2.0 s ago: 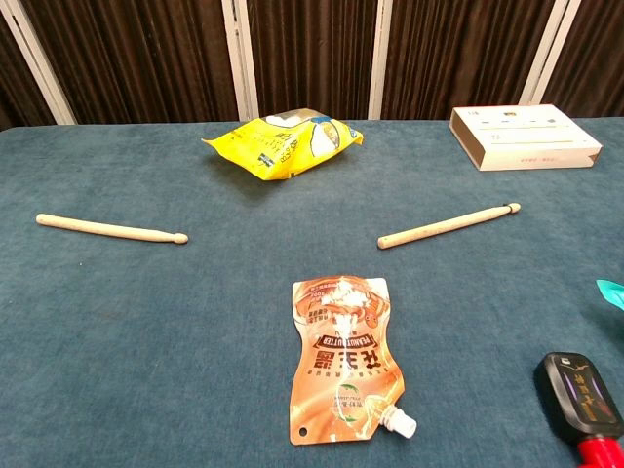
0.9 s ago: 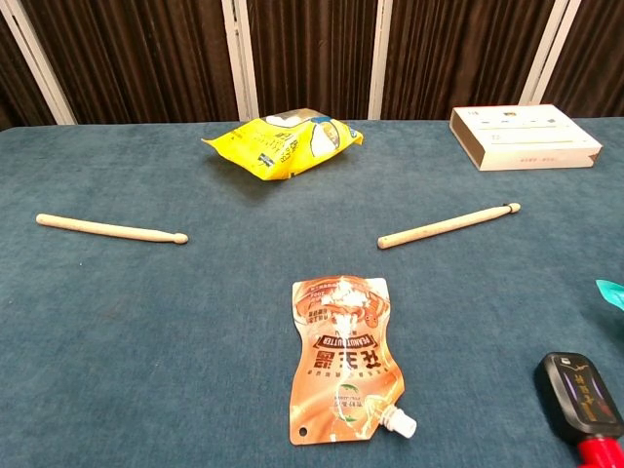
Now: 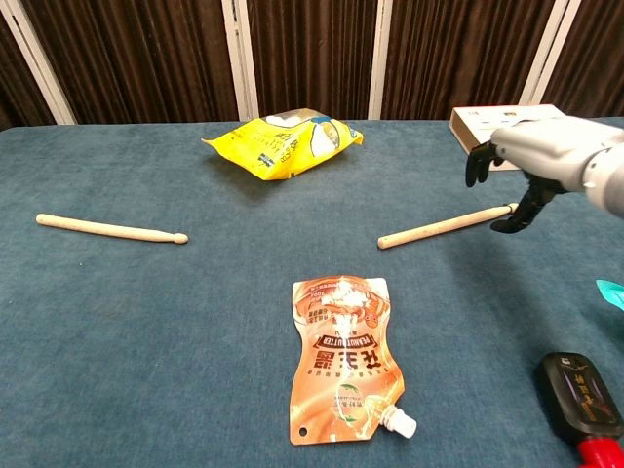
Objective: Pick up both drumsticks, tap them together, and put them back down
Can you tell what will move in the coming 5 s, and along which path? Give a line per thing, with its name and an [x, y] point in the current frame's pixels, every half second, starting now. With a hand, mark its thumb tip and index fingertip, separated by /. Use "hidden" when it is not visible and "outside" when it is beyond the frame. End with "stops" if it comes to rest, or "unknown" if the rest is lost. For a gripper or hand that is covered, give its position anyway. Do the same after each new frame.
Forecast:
right robot hand: [491, 226]/[470, 185] [462, 218]/[449, 189] [456, 225]/[444, 198] [449, 239]/[438, 216] [443, 236]/[436, 217] [444, 234]/[438, 215] [445, 236]/[438, 218] [444, 237]/[445, 223] [444, 239]/[446, 225] [444, 240]/[446, 226] [440, 231]/[441, 216]

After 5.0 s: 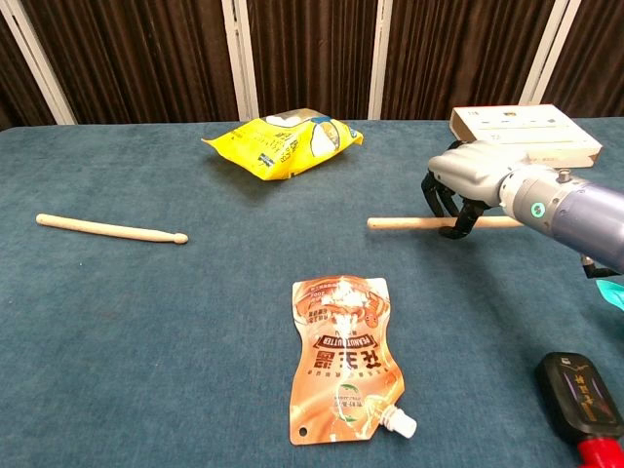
wooden drumstick with black band: [451, 222] [471, 181] [539, 97] [582, 50] [599, 39] [612, 44] [616, 49] [618, 47] [616, 51] [621, 54] [622, 56]
plain wooden drumstick: [111, 230] [111, 230] [111, 230] [111, 230] [111, 230] [111, 230] [110, 231] [105, 235] [100, 241] stops
left robot hand: outside outside outside outside [25, 213]/[30, 183] [75, 228]/[85, 208] [75, 240]/[82, 221] [73, 245]/[73, 229] [72, 247]/[67, 235] [83, 244]/[77, 234] [82, 247]/[75, 236]
right robot hand: [440, 231]/[441, 216] [456, 188]/[458, 172] [521, 98]/[527, 80] [563, 49]/[573, 29] [579, 36]/[590, 16] [593, 41]/[604, 21] [598, 46]/[609, 26] [599, 44]/[611, 25] [599, 51]/[610, 30] [604, 54]/[615, 33] [607, 55]/[620, 35]

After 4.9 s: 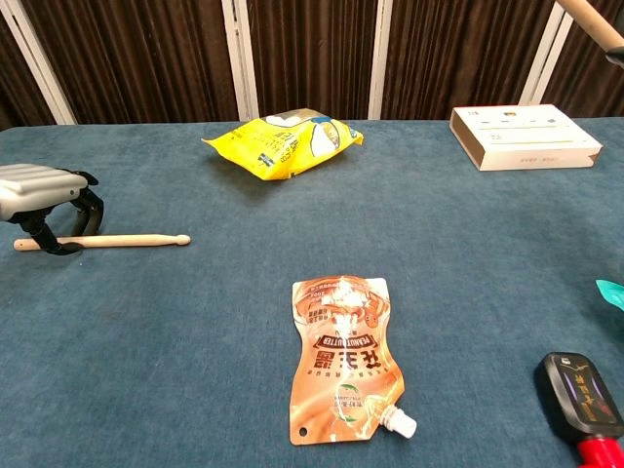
wooden drumstick with black band: [622, 56] [622, 58] [622, 58] [622, 56] [602, 50] [537, 40] [449, 39] [397, 25] [384, 31] [378, 38] [372, 38]
plain wooden drumstick: [101, 241] [101, 241] [99, 238] [102, 221] [110, 182] [135, 117] [210, 102] [258, 90] [262, 63] [267, 51] [272, 49]
left robot hand: [82, 247]/[75, 236] [83, 246]/[76, 235] [81, 243]/[73, 233] [83, 227]/[75, 217] [88, 192]/[80, 181] [107, 136]/[99, 124] [176, 127]/[170, 115] [221, 120]/[214, 109] [228, 96]/[219, 86] [233, 87]/[223, 78] [238, 87]/[227, 79]
right robot hand: [606, 55]/[619, 34] [609, 57]/[622, 36] [609, 58]/[621, 37] [605, 56]/[618, 35] [582, 49]/[595, 28] [517, 37]/[530, 17] [431, 39]/[444, 19] [379, 26]/[389, 8] [366, 35]/[374, 16] [361, 43]/[368, 22] [356, 44]/[363, 22]

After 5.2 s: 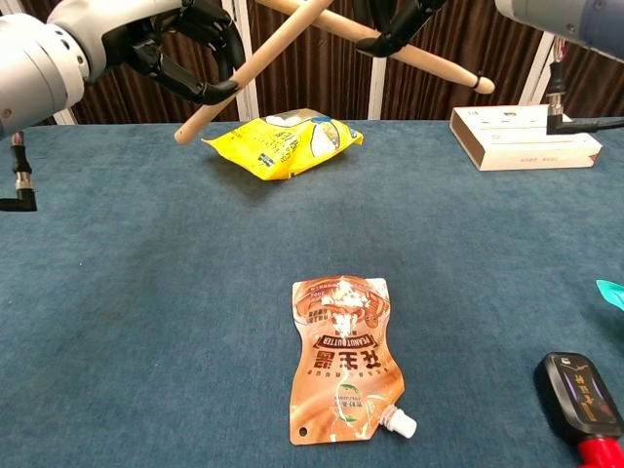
wooden drumstick with black band: [371, 40] [368, 40] [366, 38] [379, 39] [446, 60] [477, 122] [463, 192] [436, 220] [427, 230] stops
plain wooden drumstick: [272, 48] [282, 55] [289, 58] [279, 72] [177, 127] [105, 176] [88, 207] [96, 223] [92, 230] stops
left robot hand: [237, 86]/[226, 78] [245, 95]/[233, 87] [250, 99]/[238, 91] [242, 108]/[231, 100] [147, 146]/[138, 136] [80, 185]/[72, 172] [67, 212]/[58, 201] [77, 225]/[69, 214] [58, 222]/[70, 199] [23, 231]/[67, 157] outside
right robot hand: [356, 46]/[363, 23] [351, 45]/[357, 23] [349, 43]/[355, 21] [360, 43]/[366, 22] [425, 63]/[430, 43] [455, 127]/[458, 109] [443, 199]/[444, 183] [421, 225]/[420, 210] [428, 221]/[415, 199] [461, 202]/[438, 128] [547, 178]/[528, 78]

